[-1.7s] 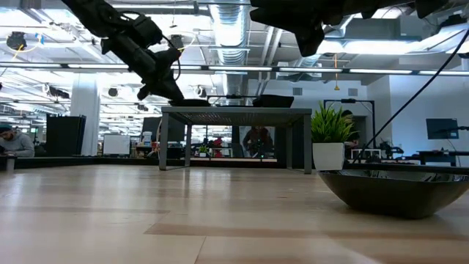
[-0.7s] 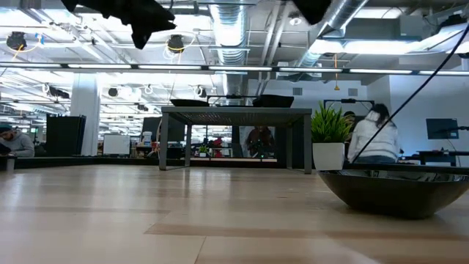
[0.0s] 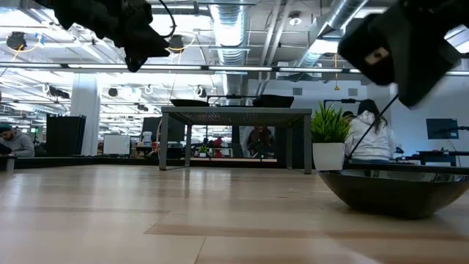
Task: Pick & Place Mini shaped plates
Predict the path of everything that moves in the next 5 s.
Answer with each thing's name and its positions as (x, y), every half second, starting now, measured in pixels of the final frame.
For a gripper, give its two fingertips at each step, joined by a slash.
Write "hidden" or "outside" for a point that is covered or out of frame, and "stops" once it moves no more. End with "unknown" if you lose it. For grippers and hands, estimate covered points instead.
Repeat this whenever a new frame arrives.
dark metal mini plate: (396, 193) (381, 191) (303, 143) (185, 65) (191, 67) (199, 79) (197, 94) (196, 103) stops
robot's left gripper: (167, 54)/(166, 47) (172, 46)/(172, 39) (173, 44)/(173, 37) (157, 7)/outside outside outside outside outside (144, 9)/outside (144, 1)/outside outside
robot's right gripper: outside/(415, 90) outside/(413, 198) (343, 178)/(340, 178) (179, 58)/(179, 58) (185, 63)/(185, 62) (192, 75)/(192, 75) (187, 97)/(188, 96) (191, 51)/(192, 50) (336, 5)/(329, 20) outside outside

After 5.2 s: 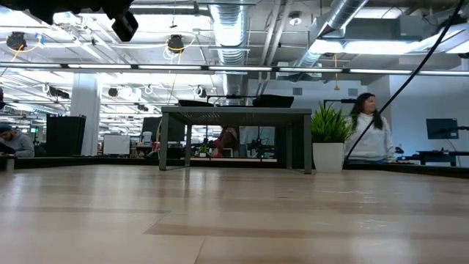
dark metal mini plate: hidden hidden (437, 205) (412, 213) (412, 213) (396, 208) (364, 184) (317, 167) (261, 161) (183, 146) (167, 140)
robot's left gripper: outside outside outside (77, 34)/(35, 22) (106, 40)/(64, 27) (108, 7)/outside (110, 1)/outside outside (86, 24)/(32, 15) (123, 96)/(73, 105) (133, 131)/(107, 138)
robot's right gripper: outside outside (426, 73)/(424, 73) outside outside outside outside/(463, 232) (354, 135)/(354, 135) (313, 134)/(313, 134) (198, 109)/(198, 109) (189, 105)/(189, 105)

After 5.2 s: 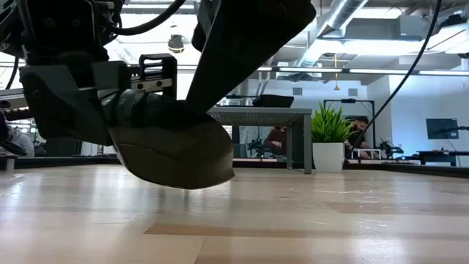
dark metal mini plate: (169, 140) (178, 105) (187, 70) (196, 35) (197, 57) (197, 80) (198, 98) (197, 101) stops
robot's left gripper: (119, 137)/(115, 138) (70, 132)/(68, 133) (163, 42)/(162, 42) (183, 37)/(183, 37) (180, 76)/(180, 76) (184, 85)/(183, 85) (188, 86)/(186, 89) (192, 54)/(190, 55) (188, 36)/(185, 33) (176, 24)/(172, 20) (164, 50)/(161, 48)
robot's right gripper: (189, 106)/(188, 106) (178, 62)/(178, 71) outside (283, 37)/(282, 41) (249, 101)/(251, 105) (248, 100)/(249, 104) (245, 97)/(246, 101) (244, 96)/(244, 100) (205, 83)/(208, 88) (258, 123)/(260, 128) outside

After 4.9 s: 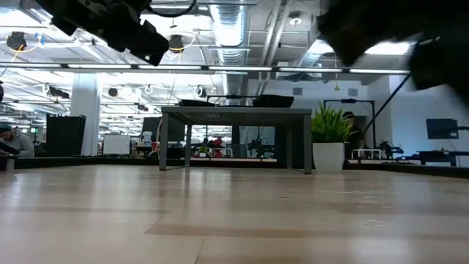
dark metal mini plate: hidden hidden hidden hidden hidden (294, 84) (209, 77) (198, 86) (196, 99) stops
robot's left gripper: (166, 48)/(162, 46) (164, 50)/(161, 48) (164, 49)/(162, 48) (165, 48)/(163, 47) (163, 45)/(161, 43) outside outside outside outside outside (180, 66)/(180, 66)
robot's right gripper: outside outside outside outside outside (271, 82)/(271, 82) (214, 80)/(214, 80) (205, 91)/(204, 90) (208, 91)/(207, 85) (261, 49)/(262, 50) (276, 50)/(276, 55)

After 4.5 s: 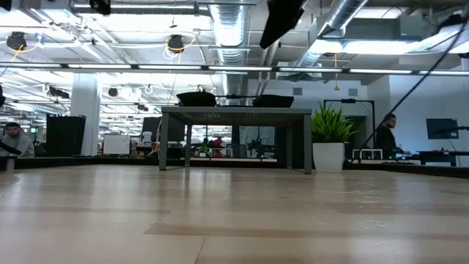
robot's left gripper: outside (180, 66)/(180, 66) (188, 94)/(188, 94) (181, 45)/(181, 44) (132, 43)/(132, 43) (130, 55)/(130, 55) stops
robot's right gripper: (261, 49)/(262, 50) (276, 50)/(276, 55) (278, 53)/(280, 56) (287, 56)/(287, 59) (349, 52)/(345, 57) (375, 65)/(369, 71) (375, 69)/(369, 74) stops

